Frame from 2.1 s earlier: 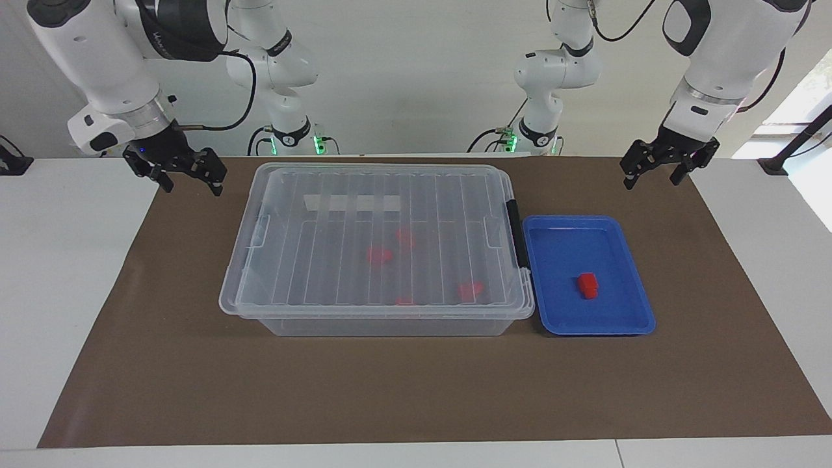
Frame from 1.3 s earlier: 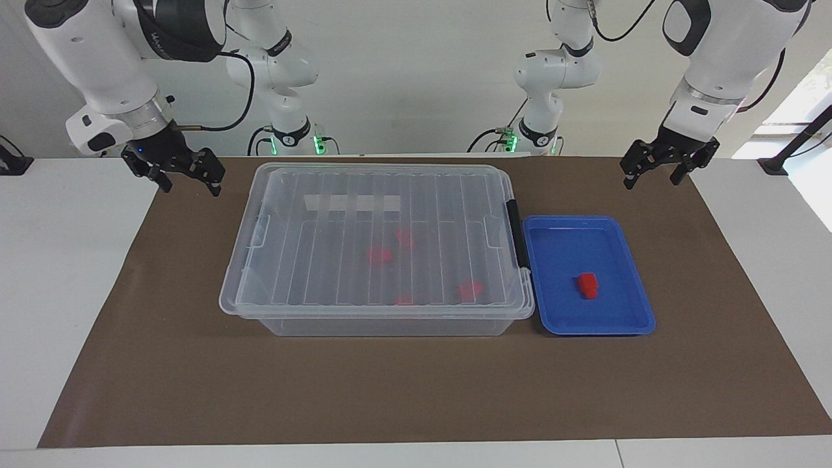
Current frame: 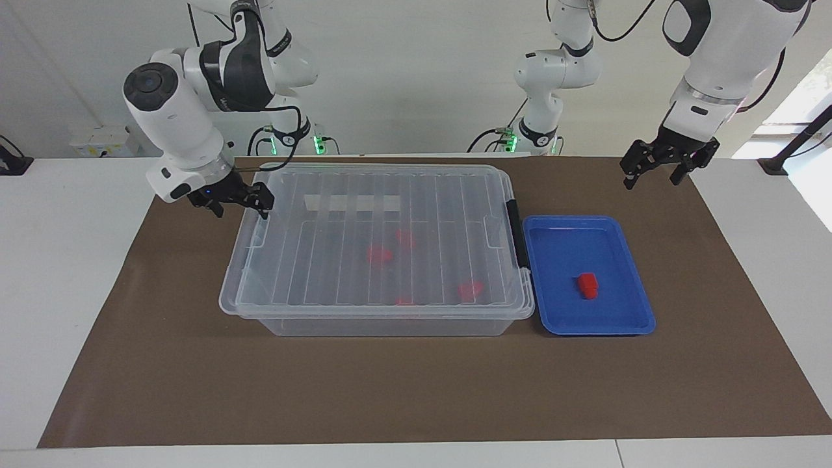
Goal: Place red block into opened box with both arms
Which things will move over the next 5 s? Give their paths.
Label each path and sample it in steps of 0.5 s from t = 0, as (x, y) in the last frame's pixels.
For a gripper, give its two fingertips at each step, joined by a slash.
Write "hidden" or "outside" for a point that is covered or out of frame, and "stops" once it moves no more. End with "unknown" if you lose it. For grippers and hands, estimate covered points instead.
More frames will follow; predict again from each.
clear plastic lid: (378, 238) (378, 238) (375, 238) (354, 236) (332, 235) (314, 235) (297, 235) (284, 234) stops
red block: (588, 285) (588, 285) (588, 285) (588, 285) (588, 285) (588, 285) (588, 285) (588, 285) (589, 285) (594, 280) (597, 252)
robot's left gripper: (633, 185)/(676, 180) (633, 185)/(676, 180) (633, 185)/(676, 180) (633, 185)/(676, 180) (632, 185)/(675, 180) (628, 191)/(671, 187) (602, 235)/(640, 231) (575, 274)/(610, 271) (577, 279)/(600, 277) (587, 280)/(599, 279) (606, 240)/(619, 239)
robot's right gripper: (223, 214)/(264, 215) (219, 222)/(260, 223) (208, 225)/(248, 225) (183, 225)/(223, 223) (170, 226)/(210, 223) (150, 226)/(192, 221) (135, 224)/(177, 218) (123, 223)/(165, 215) (118, 223)/(161, 215) (124, 217)/(170, 209) (153, 202)/(200, 198)

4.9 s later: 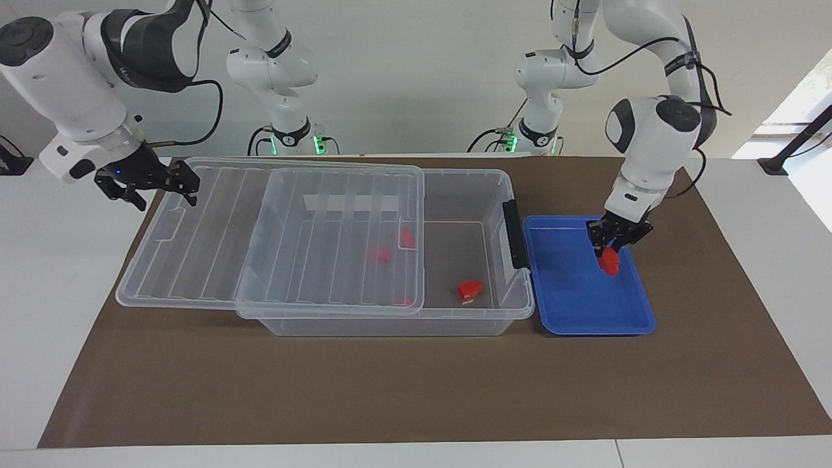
red block: (608, 261) (569, 229) (499, 215) (464, 224) (459, 234) (454, 242) stops
robot's left gripper: (601, 255)/(614, 254) (564, 222)/(577, 221) (484, 208)/(498, 207) (455, 221)/(468, 220) (451, 231)/(463, 230) (448, 239)/(459, 239) (440, 239)/(468, 238) (450, 213)/(487, 211) (507, 200)/(547, 197) (576, 202)/(619, 198) (611, 195)/(653, 190)
robot's right gripper: (144, 206)/(191, 202) (145, 179)/(193, 178) (149, 179)/(197, 180) (149, 179)/(197, 180) (149, 179)/(197, 180) (145, 180)/(183, 181) (129, 184)/(130, 184) (120, 201)/(120, 201) (131, 214)/(131, 214) (143, 222)/(144, 222) (155, 226)/(155, 226)

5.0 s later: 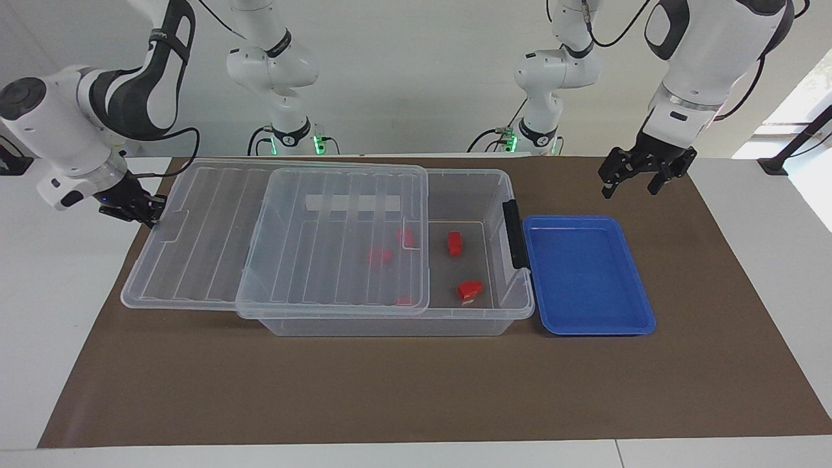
clear plastic lid: (285, 234) (297, 234) (318, 235) (339, 236) (360, 237) (368, 237) (376, 238) stops
robot's right gripper: (155, 226)/(155, 226) (165, 229)/(165, 229) (185, 233)/(186, 233) (203, 237)/(203, 237) (224, 240)/(225, 240) (229, 240)/(230, 240) (237, 240)/(237, 240) (239, 240)/(240, 240) (241, 238)/(241, 238) (209, 196)/(210, 196) (184, 182)/(203, 184)

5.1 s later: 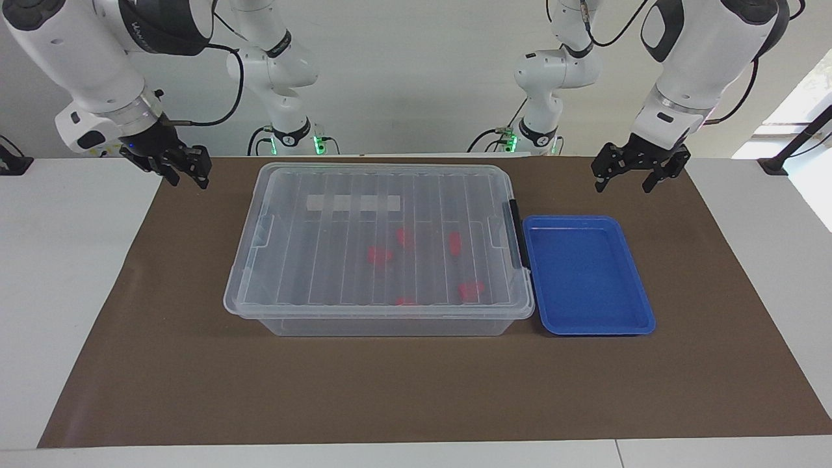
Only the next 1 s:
robot's right gripper: (179, 181)/(203, 184) (160, 172)/(206, 177) (158, 173)/(204, 178)

